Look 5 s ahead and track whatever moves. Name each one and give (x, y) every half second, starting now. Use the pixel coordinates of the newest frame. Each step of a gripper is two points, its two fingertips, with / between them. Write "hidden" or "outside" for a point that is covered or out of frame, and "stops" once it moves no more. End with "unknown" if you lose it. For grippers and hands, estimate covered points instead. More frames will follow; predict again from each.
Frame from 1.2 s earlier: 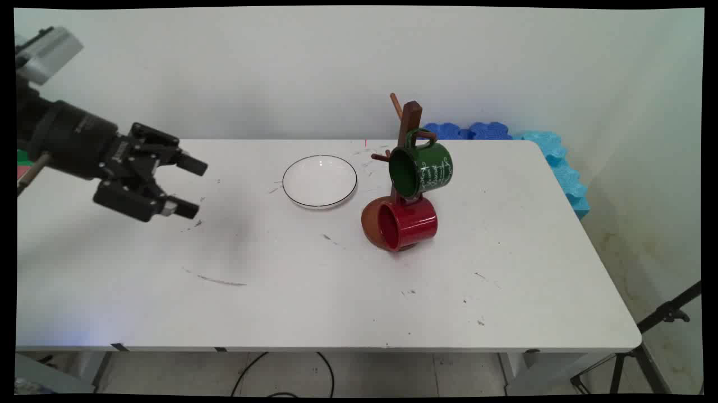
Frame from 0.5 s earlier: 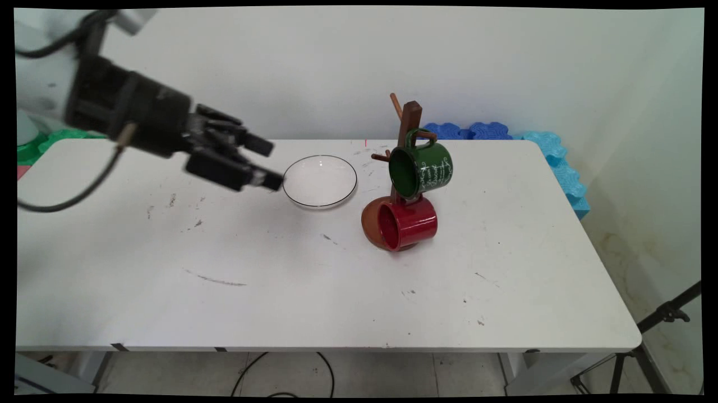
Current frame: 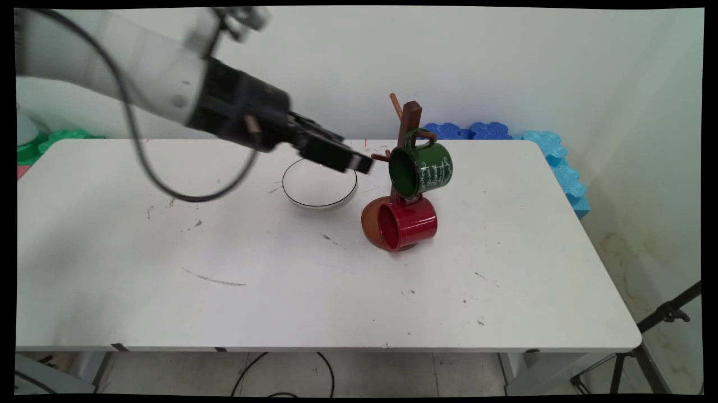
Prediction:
green mug with white lettering: (421, 168) (421, 168) (421, 168) (423, 168) (427, 167) (431, 167) (441, 166) (450, 166) (427, 178) (386, 196) (333, 213)
robot gripper: (343, 141)/(371, 166) (382, 153)/(414, 175) (406, 168)/(437, 190) (420, 174)/(444, 194) (430, 176)/(446, 189) (440, 178)/(447, 184) (452, 177)/(456, 182) (461, 177)/(465, 181) (434, 193)/(438, 198) (390, 217)/(392, 222) (334, 234)/(335, 238)

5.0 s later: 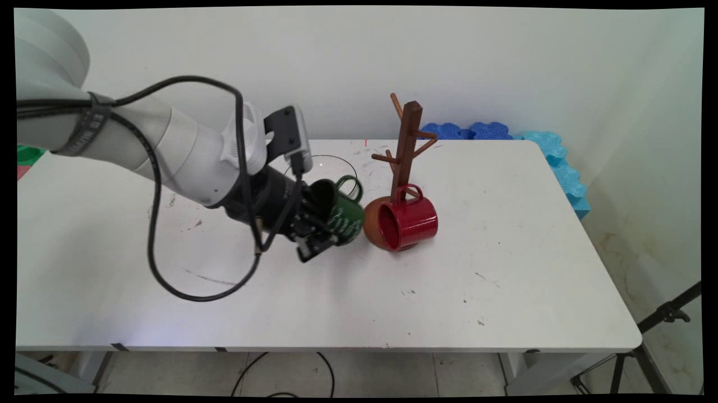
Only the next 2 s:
green mug with white lettering: (333, 213) (314, 214) (294, 216) stops
robot gripper: (334, 234)/(335, 238) (311, 232)/(311, 236) (288, 230)/(286, 234) stops

